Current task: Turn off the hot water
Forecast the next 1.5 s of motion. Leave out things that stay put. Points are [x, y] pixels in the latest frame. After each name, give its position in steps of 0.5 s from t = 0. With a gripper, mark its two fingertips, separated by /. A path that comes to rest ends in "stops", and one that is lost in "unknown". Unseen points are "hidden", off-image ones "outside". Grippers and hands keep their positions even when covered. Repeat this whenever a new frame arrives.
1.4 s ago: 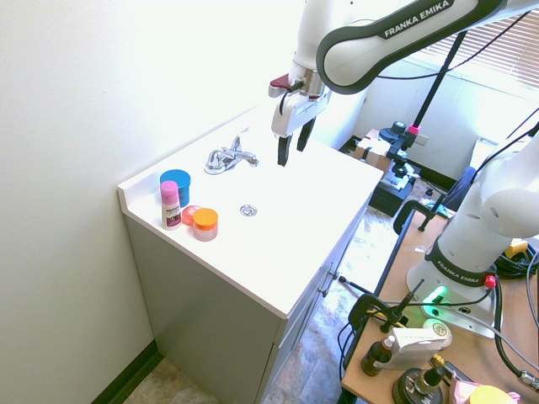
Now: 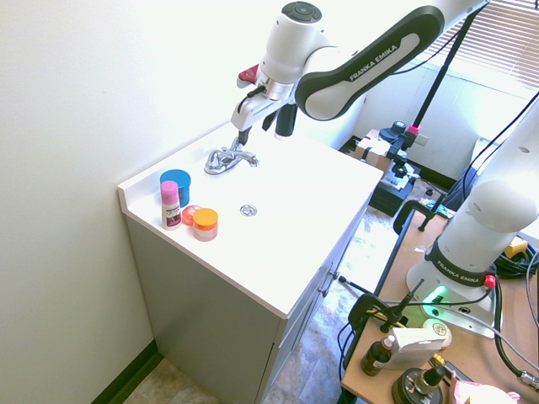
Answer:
robot gripper: [243, 145]/[264, 130] [234, 155]/[256, 139] [221, 159]/[244, 144] [211, 161]/[235, 146]

